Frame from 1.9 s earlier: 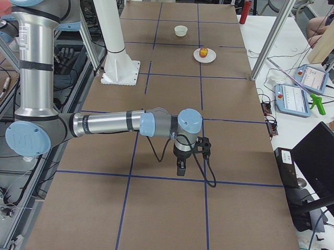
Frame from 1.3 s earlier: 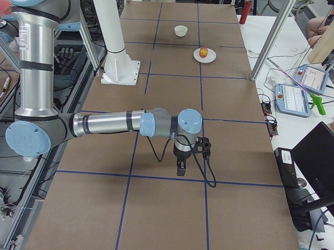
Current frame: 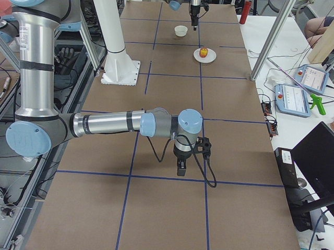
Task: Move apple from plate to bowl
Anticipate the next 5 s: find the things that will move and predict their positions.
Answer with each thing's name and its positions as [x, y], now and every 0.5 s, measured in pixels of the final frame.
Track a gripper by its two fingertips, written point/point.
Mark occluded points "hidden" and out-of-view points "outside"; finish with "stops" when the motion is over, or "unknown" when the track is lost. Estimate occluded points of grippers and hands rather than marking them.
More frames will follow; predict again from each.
red-yellow apple: [204, 53] [204, 53] [204, 53] [204, 52] [204, 51] [204, 49] [199, 44] [190, 35] [182, 27] stops
right gripper: [195, 30]/[193, 26] [206, 42]/[202, 37] [206, 48]/[202, 44] [206, 52]/[202, 48] [206, 52]/[202, 48] [206, 52]/[202, 48] [200, 46]/[197, 42] [191, 37]/[189, 34] [182, 28]/[181, 25] stops

